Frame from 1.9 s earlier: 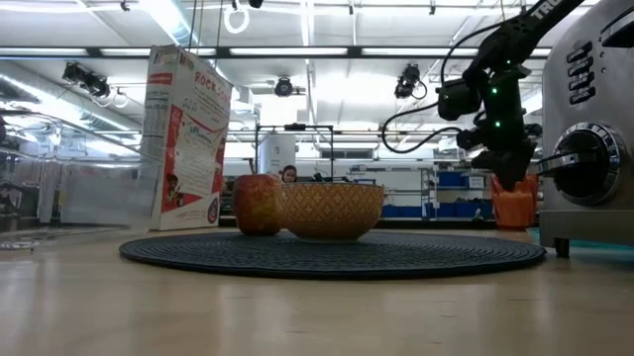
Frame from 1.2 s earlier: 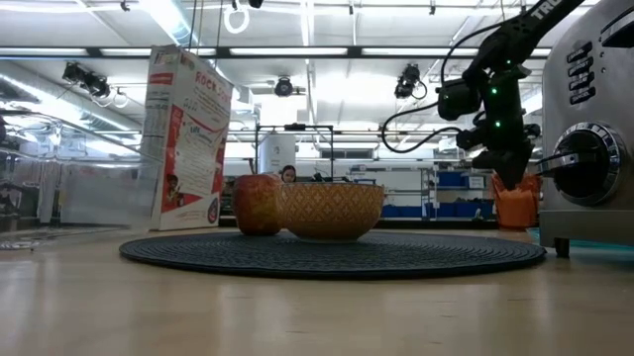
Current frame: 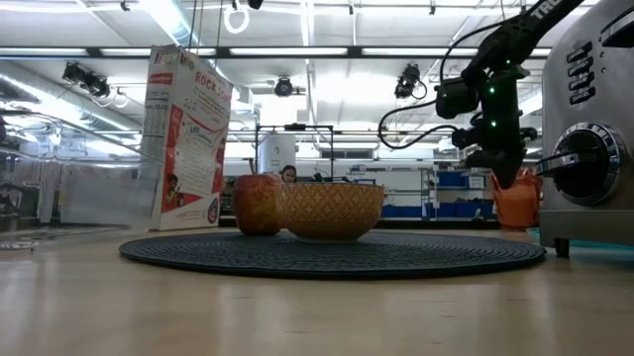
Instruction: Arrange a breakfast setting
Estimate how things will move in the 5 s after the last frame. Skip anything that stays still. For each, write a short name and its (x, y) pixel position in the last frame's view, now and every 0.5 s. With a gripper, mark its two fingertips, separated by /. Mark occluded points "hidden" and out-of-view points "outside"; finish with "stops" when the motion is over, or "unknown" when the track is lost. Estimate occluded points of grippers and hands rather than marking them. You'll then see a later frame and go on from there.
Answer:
orange textured cup: (517, 199) (504, 184) (475, 165) (438, 163) (399, 174) (389, 177) (379, 181) (374, 185) (378, 191) (375, 193) (374, 194)
robot's right gripper: (508, 189)/(509, 188) (495, 174)/(496, 173) (464, 142)/(464, 142) (423, 139)/(424, 139) (386, 151)/(386, 151) (384, 163)/(385, 163) (374, 159)/(374, 159) (364, 158)/(365, 158) (367, 165)/(367, 165) (372, 165)/(373, 166) (373, 156)/(377, 159)

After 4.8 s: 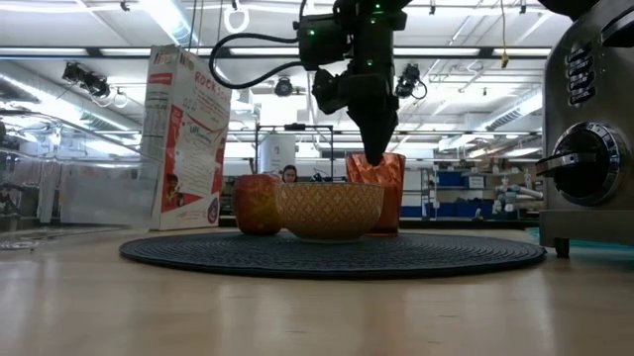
translucent blue plate: (586, 238) (586, 238) (586, 238) (586, 238) (586, 238) (586, 238) (588, 237) (589, 235) (575, 216) (543, 186) (444, 115)
robot's right gripper: (374, 164)/(376, 166) (381, 107)/(387, 114) (479, 114)/(488, 117) (543, 187)/(572, 181) (541, 206)/(569, 197) (531, 226)/(555, 217) (538, 231)/(560, 221) (558, 237)/(572, 230) (563, 233)/(564, 233) (512, 187)/(512, 187) (443, 117)/(443, 117)

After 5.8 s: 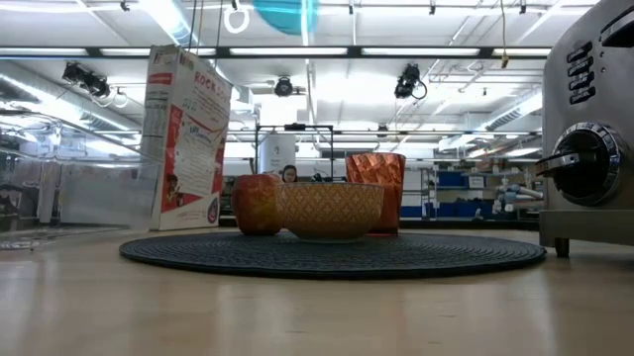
translucent blue plate: (285, 2) (253, 77) (221, 153) (201, 213) (201, 244) stops
robot's right gripper: outside (179, 54)/(179, 54) (235, 159)/(235, 159) (249, 174)/(247, 173) (227, 139)/(218, 137) outside outside outside outside outside outside

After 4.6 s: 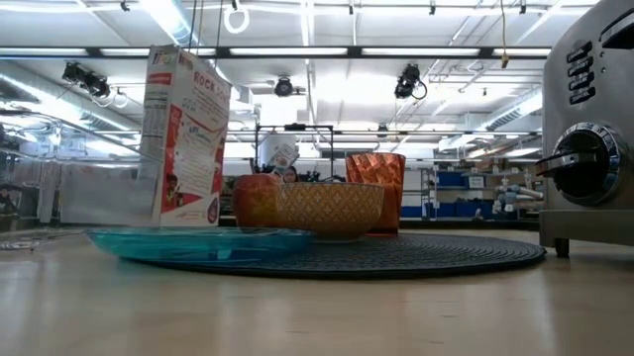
robot's left gripper: outside outside outside outside outside outside (613, 65)/(615, 64) (627, 29)/(628, 27) outside outside outside

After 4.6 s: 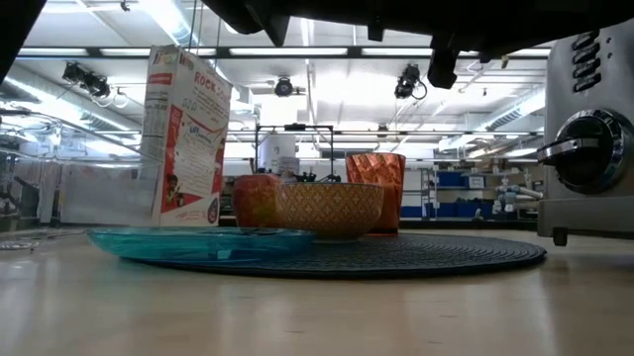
slice of bread: hidden hidden hidden hidden hidden hidden (211, 42) (197, 150) (198, 203) (201, 230) (201, 242)
robot's left gripper: outside outside outside (582, 69)/(601, 57) outside outside outside outside outside outside outside
robot's right gripper: outside outside outside outside outside outside outside (198, 128)/(195, 123) (219, 184)/(211, 175) (231, 165)/(213, 141) (255, 51)/(246, 35)

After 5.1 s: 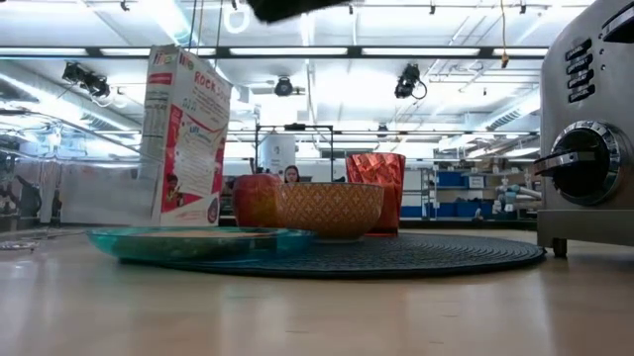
robot's right gripper: (259, 26)/(252, 15) outside outside/(276, 6) (275, 28)/(284, 35) (276, 37)/(283, 42) (285, 47)/(290, 50) (285, 48)/(290, 51) (285, 48)/(290, 51) (285, 47)/(290, 50) (283, 41)/(286, 43) outside

